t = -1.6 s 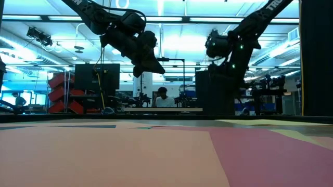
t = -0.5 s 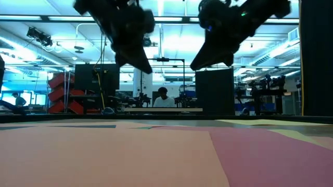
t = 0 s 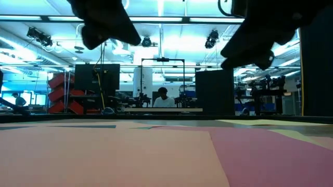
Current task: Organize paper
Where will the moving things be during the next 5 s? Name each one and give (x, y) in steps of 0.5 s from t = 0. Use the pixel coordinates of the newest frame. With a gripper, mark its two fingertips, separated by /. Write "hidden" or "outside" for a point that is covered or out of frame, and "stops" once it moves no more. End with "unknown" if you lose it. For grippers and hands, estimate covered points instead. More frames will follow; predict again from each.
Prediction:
orange paper sheet: (107, 155) (107, 155) (107, 155) (119, 155) (143, 156) (148, 143) (164, 140) (157, 143) (158, 145) (152, 142) (146, 137)
red paper sheet: (219, 155) (219, 155) (219, 155) (222, 155) (229, 155) (250, 135) (224, 155) (219, 155) stops
black paper sheet: (52, 134) (52, 134) (52, 134) (54, 134) (58, 135) (65, 135) stops
robot's left gripper: (139, 43)/(139, 43) (85, 81)/(85, 81) (65, 127)/(65, 127) (81, 130)/(81, 130) (108, 150)/(108, 150) (114, 147)/(114, 147) (114, 148)/(114, 148) (113, 148)/(113, 148) (113, 149)/(113, 149) (114, 147)/(114, 147) (125, 91)/(125, 91)
robot's right gripper: (222, 58)/(222, 68) (217, 124)/(217, 131) (202, 113)/(207, 120) (208, 124)/(214, 131) (206, 124)/(213, 131) (205, 116)/(211, 130) (195, 95)/(199, 117) (197, 66)/(198, 101) (198, 89)/(203, 110) (196, 100)/(197, 101) (200, 97)/(200, 97)

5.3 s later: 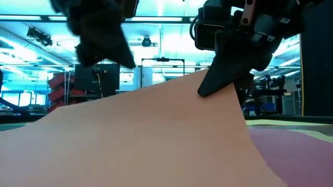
orange paper sheet: (147, 135) (148, 133) (150, 131) (151, 130) (147, 128) (147, 128) (145, 128) (139, 126) (150, 119) (146, 111) (158, 95)
robot's left gripper: (136, 66)/(136, 65) (123, 81)/(121, 68) (115, 75)/(110, 50) (124, 85)/(120, 63) (125, 94)/(121, 73) (106, 96)/(100, 72) (98, 104)/(96, 95) (86, 95)/(86, 95) (84, 56)/(84, 56) (97, 37)/(97, 37) (137, 39)/(137, 39)
robot's right gripper: (202, 96)/(202, 96) (193, 81)/(193, 81) (193, 80)/(193, 80) (193, 80)/(193, 80) (194, 80)/(194, 80) (192, 81)/(192, 81) (190, 80)/(190, 80) (188, 79)/(188, 79) (199, 47)/(198, 62) (232, 29)/(228, 44) (267, 52)/(264, 63)

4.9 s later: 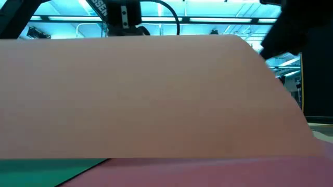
orange paper sheet: (148, 99) (196, 82) (223, 73) (232, 73) (235, 75) (232, 77) (221, 90) (219, 97) (221, 100) (232, 99) (263, 103)
robot's left gripper: (124, 36)/(124, 36) (181, 38)/(181, 38) (210, 32)/(210, 32) (205, 57)/(205, 57) (203, 65)/(203, 65) (202, 68)/(202, 68) (199, 71)/(199, 71) (196, 77)/(196, 77) (196, 77)/(196, 77) (206, 75)/(206, 75) (219, 73)/(219, 73)
robot's right gripper: (264, 48)/(260, 60) (265, 48)/(264, 59) (261, 43)/(262, 53) (268, 3)/(267, 20) outside/(267, 10) (257, 10)/(259, 22) (261, 9)/(264, 21) (271, 44)/(277, 53) (286, 82)/(293, 95) (283, 82)/(291, 96) (288, 96)/(296, 107)

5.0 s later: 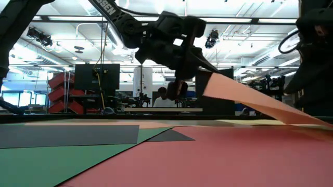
orange paper sheet: (263, 103) (273, 113) (284, 120) (295, 127) (302, 131) stops
red paper sheet: (219, 155) (219, 155) (219, 155) (219, 155) (219, 155) (219, 155) (214, 155) (180, 157) (184, 157) (188, 157) (190, 157)
green paper sheet: (57, 152) (57, 152) (57, 152) (57, 152) (57, 152) (57, 152) (55, 152) (46, 145) stops
black paper sheet: (65, 135) (65, 135) (65, 135) (65, 135) (65, 135) (65, 135) (63, 135) (51, 135) stops
robot's left gripper: (219, 73)/(219, 73) (219, 84)/(219, 84) (214, 83)/(215, 81) (207, 93)/(208, 90) (209, 102)/(210, 100) (217, 101)/(217, 101) (206, 139)/(206, 139) (167, 160)/(167, 160) (179, 157)/(179, 157) (182, 155)/(182, 155) (190, 152)/(190, 152)
robot's right gripper: (288, 96)/(296, 107) (325, 116)/outside outside outside outside outside outside outside outside outside (276, 112)/(276, 112)

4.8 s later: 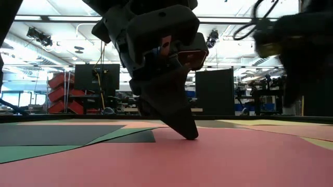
orange paper sheet: (302, 131) (304, 131) (307, 131) (309, 131) (311, 131) stops
red paper sheet: (190, 157) (190, 157) (190, 157) (190, 157) (190, 157) (191, 157) (191, 157) (191, 157) (192, 156) (194, 148) (192, 147)
robot's left gripper: (190, 152)/(190, 152) (189, 152)/(189, 152) (190, 152)/(190, 152) (191, 151)/(191, 151) (193, 150)/(193, 150) (194, 150)/(194, 150) (194, 150)/(194, 150) (194, 150)/(194, 150) (193, 143)/(193, 143) (171, 122)/(171, 122) (169, 69)/(169, 69)
robot's right gripper: (284, 108)/(284, 108) (275, 130)/(275, 130) (296, 132)/(296, 132) (304, 134)/(304, 134) (309, 131)/(309, 131) (306, 131)/(306, 131) (312, 131)/(312, 131) (301, 121)/(301, 121) (289, 100)/(289, 100) (303, 94)/(303, 94) (316, 148)/(316, 148)

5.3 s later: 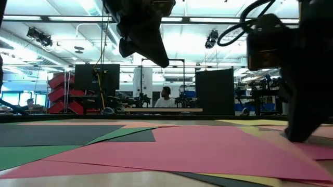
red paper sheet: (191, 147) (186, 145) (182, 143) stops
robot's left gripper: (167, 67)/(167, 67) (165, 68)/(165, 68) (160, 73)/(160, 73) (139, 65)/(139, 65) (131, 68)/(131, 68) (136, 74)/(136, 74) (117, 105)/(117, 105) (113, 108)/(115, 107) (115, 107)/(116, 105) (107, 108)/(107, 107) (88, 124)/(88, 123)
robot's right gripper: (289, 151)/(289, 151) (249, 141)/(249, 141) (244, 113)/(244, 113) (177, 80)/(177, 80) (158, 63)/(158, 63) (143, 75)/(143, 75) (158, 101)/(158, 102) (167, 113)/(165, 111) (164, 110)/(168, 115) (166, 111)/(173, 119) (166, 111)/(175, 120)

